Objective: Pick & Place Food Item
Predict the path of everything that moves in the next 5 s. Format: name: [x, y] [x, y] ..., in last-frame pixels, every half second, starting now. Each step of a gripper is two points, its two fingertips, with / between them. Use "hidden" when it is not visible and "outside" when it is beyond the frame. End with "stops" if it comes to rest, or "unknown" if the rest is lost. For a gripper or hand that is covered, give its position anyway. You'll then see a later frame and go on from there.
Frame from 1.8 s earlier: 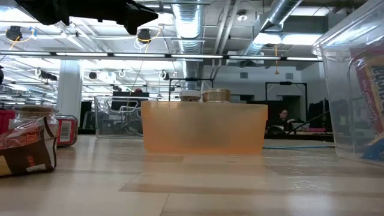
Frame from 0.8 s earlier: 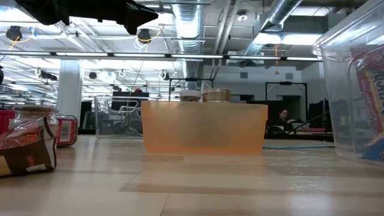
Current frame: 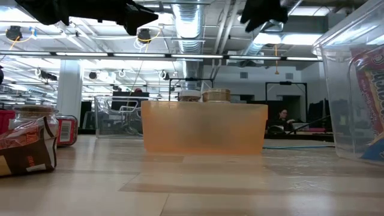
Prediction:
teal metal spoon: [307, 148] [307, 148] [307, 148] [307, 148] [307, 148] [307, 148] [308, 147] [305, 139] [287, 105] [252, 71] [228, 34]
robot's left gripper: [154, 13]/[157, 17] [154, 14]/[157, 18] [154, 14]/[157, 18] [154, 14]/[157, 18] [154, 14]/[157, 18] [154, 14]/[157, 18] [154, 14]/[157, 18] [154, 14]/[157, 18] [154, 14]/[157, 18] [160, 3]/[162, 5] outside
robot's right gripper: [243, 22]/[247, 30] [265, 78]/[269, 84] [290, 95]/[295, 101] [309, 122]/[313, 126] [321, 142]/[324, 145] [328, 151]/[330, 152] [329, 153]/[329, 153] [316, 140]/[316, 140] [288, 106]/[288, 106] [249, 69]/[249, 69] [227, 35]/[227, 35]

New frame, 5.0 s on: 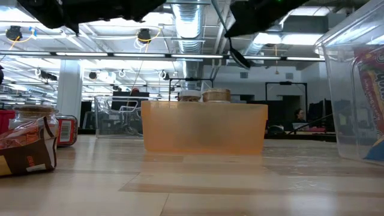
teal metal spoon: [228, 34] [208, 32] [199, 40] [193, 46] [190, 48] [184, 50] [175, 54] [144, 60] [128, 68] [125, 69] [123, 90]
small clear plastic bin: [122, 117] [122, 117] [122, 117] [122, 117] [122, 117] [122, 117] [122, 117] [122, 117] [121, 117] [115, 117] [111, 116]
robot's left gripper: outside [173, 14]/outside [175, 45]/[175, 29] [184, 42]/[184, 25] [193, 63]/[197, 51] [189, 53]/[189, 52] [178, 61]/[179, 60] [145, 66]/[145, 66] [137, 73]/[137, 72] [131, 83]/[131, 83] [131, 80]/[132, 79]
robot's right gripper: [227, 35]/[227, 35] [209, 34]/[209, 34] [197, 44]/[197, 44] [192, 45]/[192, 45] [191, 46]/[191, 46] [191, 45]/[191, 44] [194, 30]/[195, 23] [206, 17]/[211, 9] [209, 19]/[214, 13] stops

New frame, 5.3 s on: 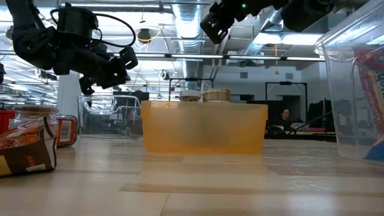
small clear plastic bin: [111, 116] [111, 116] [111, 116] [111, 116] [111, 116] [111, 116] [113, 116] [116, 116] [118, 117] stops
robot's left gripper: [126, 81]/[129, 79] [124, 72]/[131, 71] [97, 47]/[97, 47] outside [123, 34]/[123, 34] [79, 92]/[79, 92] [81, 107]/[81, 107] [91, 106]/[91, 106] [92, 107]/[93, 107] [94, 103]/[94, 103] [109, 76]/[109, 76]

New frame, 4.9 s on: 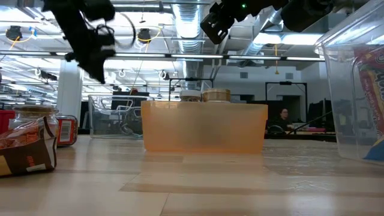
glass jar with cork lid: [34, 132] [34, 132] [34, 132] [34, 132] [31, 131] [20, 131] [19, 132] [16, 132] [26, 126] [87, 98] [148, 70]
robot's left gripper: [104, 84]/[104, 84] [115, 24]/[115, 23] outside [110, 15]/outside [71, 106]/[36, 103] [59, 105]/[16, 99] [49, 105]/[1, 96] [46, 111]/outside [42, 120]/outside [65, 100]/[40, 97] [152, 39]/[145, 28]
robot's right gripper: [209, 19]/[214, 13] [209, 19]/[214, 13] [223, 7]/[228, 1] outside stops

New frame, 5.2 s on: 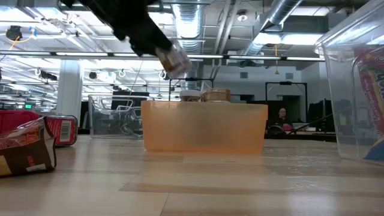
glass jar with cork lid: [172, 58] [172, 90] [170, 116] [168, 118] [167, 119] [168, 120] [167, 121] [162, 123] stops
orange plastic bin: [204, 127] [204, 127] [204, 127] [204, 127] [204, 127] [204, 127] [204, 127] [200, 127] [197, 127] stops
robot's left gripper: [174, 55]/[171, 47] [179, 92]/[178, 87] [176, 113]/[176, 110] [174, 116]/[175, 114] [172, 117]/[174, 116] [176, 103]/[178, 100] [182, 114]/[182, 114] [178, 121]/[178, 121] [178, 121]/[178, 121] [178, 63]/[178, 63] [99, 54]/[92, 46]

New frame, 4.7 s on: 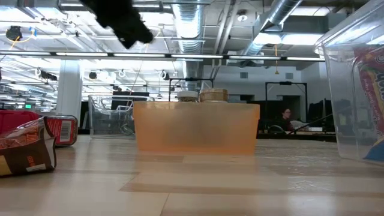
smoked paprika tin with red lid: [11, 130] [11, 130] [11, 130] [59, 131] [79, 131] [79, 131] [78, 131] [73, 127] [66, 122] [59, 117] [63, 119]
robot's left gripper: [153, 40]/[153, 40] [61, 81]/[36, 63] [3, 108]/outside [25, 123]/outside [56, 107]/[15, 94] [66, 111]/[37, 111] [62, 122]/[35, 124] [64, 109]/[39, 105] [60, 113]/[35, 109] [51, 123]/[27, 124] [43, 137]/[19, 140]

